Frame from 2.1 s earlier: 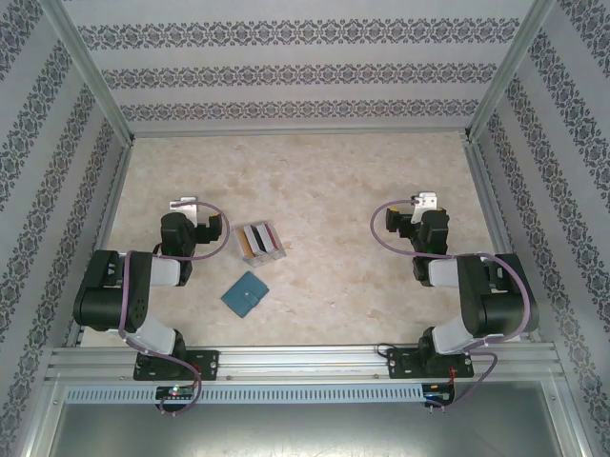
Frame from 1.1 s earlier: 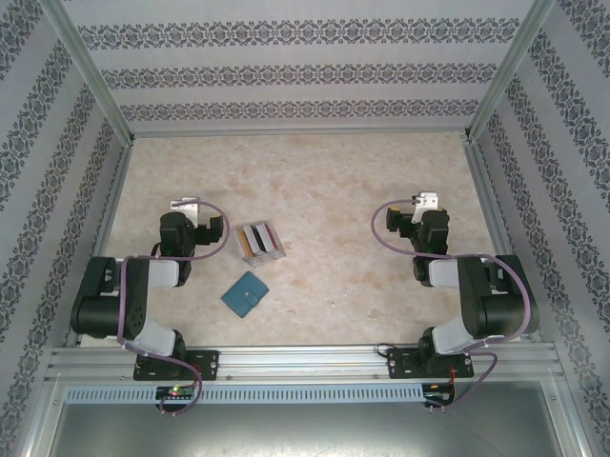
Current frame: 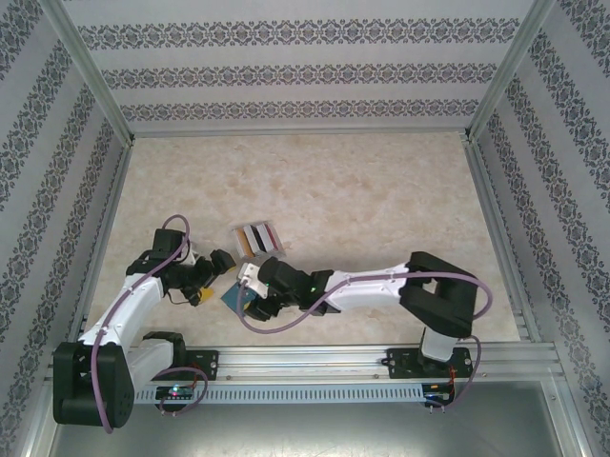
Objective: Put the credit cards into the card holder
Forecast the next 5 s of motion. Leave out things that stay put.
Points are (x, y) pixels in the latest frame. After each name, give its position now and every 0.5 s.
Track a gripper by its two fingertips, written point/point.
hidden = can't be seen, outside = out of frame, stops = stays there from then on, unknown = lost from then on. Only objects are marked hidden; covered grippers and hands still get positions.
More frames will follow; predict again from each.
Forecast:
teal card holder wallet: (245, 294) (257, 288) (260, 286) (261, 284) (263, 283) (273, 283) (283, 283) (293, 283) (322, 278) (320, 278) (316, 279)
robot's left gripper: (213, 290)/(235, 268) (220, 301)/(237, 282) (235, 305)/(249, 292) (249, 298)/(257, 293) (254, 294)/(255, 294) (267, 284)/(267, 284) (278, 286)/(279, 286) (283, 289)/(284, 289) (295, 282)/(315, 277) stops
robot's right gripper: (248, 305)/(258, 284) (262, 292)/(270, 282) (284, 283)/(297, 273) (272, 285)/(283, 284) (271, 284)/(280, 284) (284, 285)/(297, 282) (290, 278)/(294, 277) (315, 278)/(315, 278) (339, 269)/(339, 269) (332, 276)/(332, 276) (327, 270)/(327, 270)

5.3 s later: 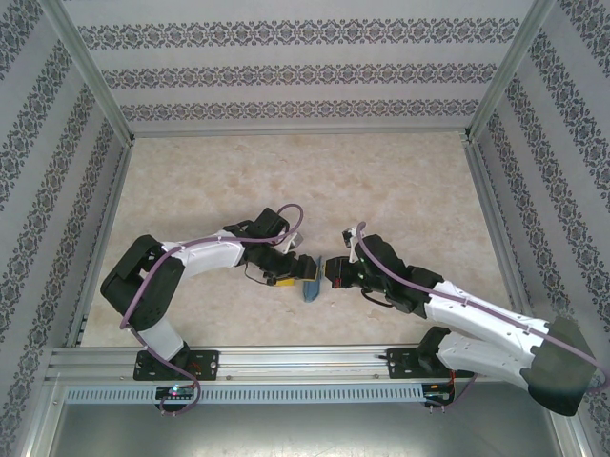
robot's left gripper: (294, 283)/(315, 280) (293, 281)/(305, 281) (288, 284)/(297, 284) (292, 285)/(298, 284) (286, 281)/(296, 279) (288, 288)/(288, 288) (290, 290)/(290, 290) (289, 290)/(289, 290) (293, 288)/(294, 288) stops
robot's right gripper: (325, 267)/(325, 267) (328, 269)/(328, 269) (354, 269)/(355, 269) (326, 273)/(340, 269) (313, 289)/(325, 287) (302, 289)/(321, 285) (296, 292)/(313, 287) (307, 290)/(313, 288) (297, 291)/(316, 287) (302, 293)/(314, 291) (309, 292)/(321, 290)

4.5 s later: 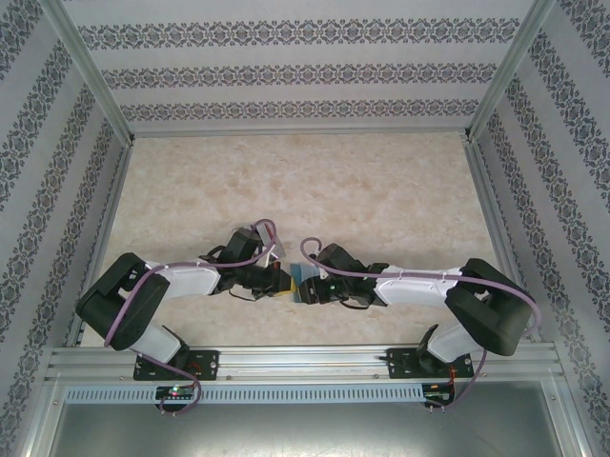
robot's right gripper: (302, 293)/(314, 290) (309, 292)/(321, 290) (312, 293)/(326, 291) (310, 292)/(323, 289) (309, 293)/(326, 290) (299, 292)/(317, 288) (303, 290)/(317, 287) (309, 282)/(322, 279) (303, 289)/(320, 287) (304, 288)/(316, 287) (310, 284)/(321, 283)

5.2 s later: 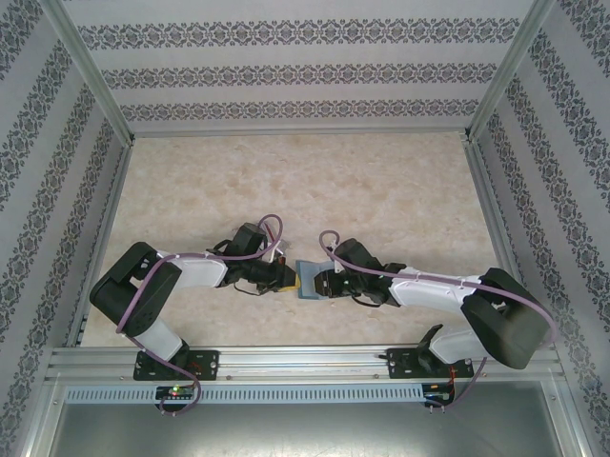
robot's left gripper: (299, 285)/(299, 285) (299, 285)/(300, 285) (300, 285)/(300, 285) (303, 283)/(303, 282) (302, 283)/(303, 283) (302, 284)/(302, 284) (302, 284)/(302, 284) (300, 285)/(301, 284) (296, 285)/(306, 280) (297, 277)/(311, 270) (300, 276)/(302, 275)
robot's right gripper: (316, 284)/(324, 284) (304, 291)/(319, 288) (306, 289)/(321, 286) (306, 290)/(318, 287) (310, 287)/(323, 285) (313, 288)/(326, 286) (317, 286)/(326, 285) (317, 283)/(326, 281) (318, 284)/(326, 283) (314, 290)/(328, 288) (314, 282)/(326, 280)

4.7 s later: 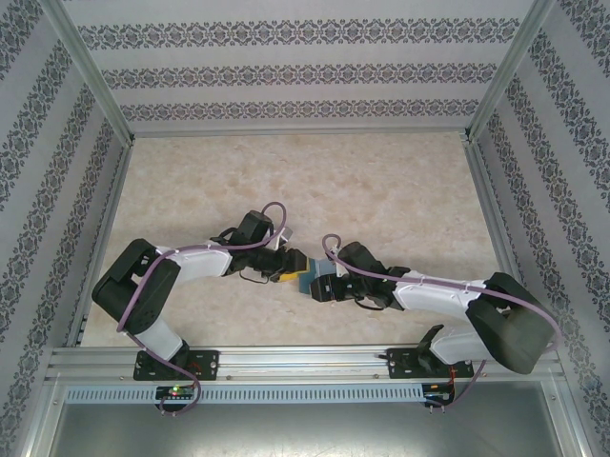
robot's right gripper: (312, 290)/(328, 288) (315, 281)/(326, 280) (320, 280)/(328, 279) (323, 279)/(328, 278) (323, 281)/(324, 281) (321, 285)/(324, 285) (319, 286)/(322, 286) (316, 287)/(317, 287) (318, 278)/(327, 277) (316, 271)/(322, 271) (318, 273)/(321, 273)

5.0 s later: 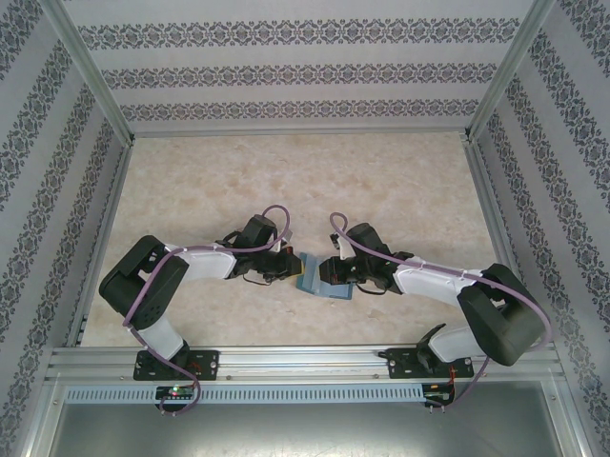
clear tray of credit cards: hidden (259, 243) (259, 243) (259, 243) (259, 243) (259, 243) (262, 242) (269, 239) (273, 237) (278, 234) (283, 230)
robot's left gripper: (303, 272)/(304, 272) (294, 278)/(302, 275) (281, 277)/(294, 273) (249, 250)/(273, 245) (202, 259)/(223, 241) (206, 264)/(222, 242) (208, 265)/(224, 243) (209, 264)/(224, 243) (209, 266)/(224, 245) (210, 268)/(226, 246) (215, 267)/(230, 246)
robot's right gripper: (319, 273)/(321, 273) (336, 276)/(336, 276) (348, 281)/(357, 280) (333, 252)/(344, 249) (271, 235)/(286, 229) (249, 239)/(263, 233) (254, 238)/(268, 232) (265, 233)/(279, 225) (269, 231)/(281, 226) (274, 224)/(286, 218) (279, 224)/(280, 224)

